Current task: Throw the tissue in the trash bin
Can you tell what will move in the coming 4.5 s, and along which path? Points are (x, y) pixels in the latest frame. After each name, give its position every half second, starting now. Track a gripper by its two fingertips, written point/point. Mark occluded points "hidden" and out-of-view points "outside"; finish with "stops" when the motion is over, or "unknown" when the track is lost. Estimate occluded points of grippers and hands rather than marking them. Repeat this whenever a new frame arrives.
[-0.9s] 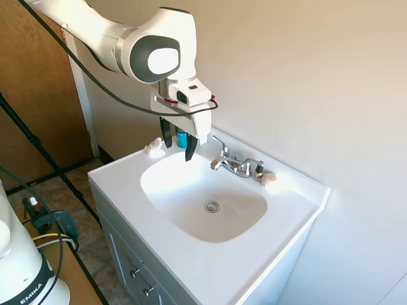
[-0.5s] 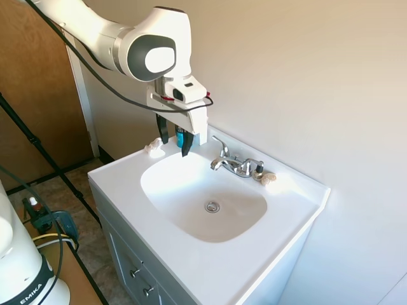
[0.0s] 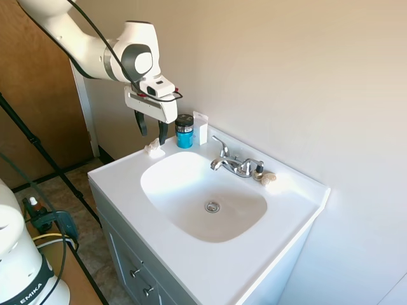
crumpled white tissue: (155, 148) (155, 148) (155, 148) (153, 145) (152, 142) (150, 136) (135, 130) (131, 145) (132, 146) hidden
gripper: (162, 142)/(146, 135) (159, 148)/(143, 141) (163, 152)/(148, 145) (162, 151)/(151, 146) (157, 147)/(153, 145) (150, 133)/(150, 133) (135, 131)/(135, 131) (133, 145)/(133, 145) (135, 145)/(131, 144) (137, 126)/(129, 123)

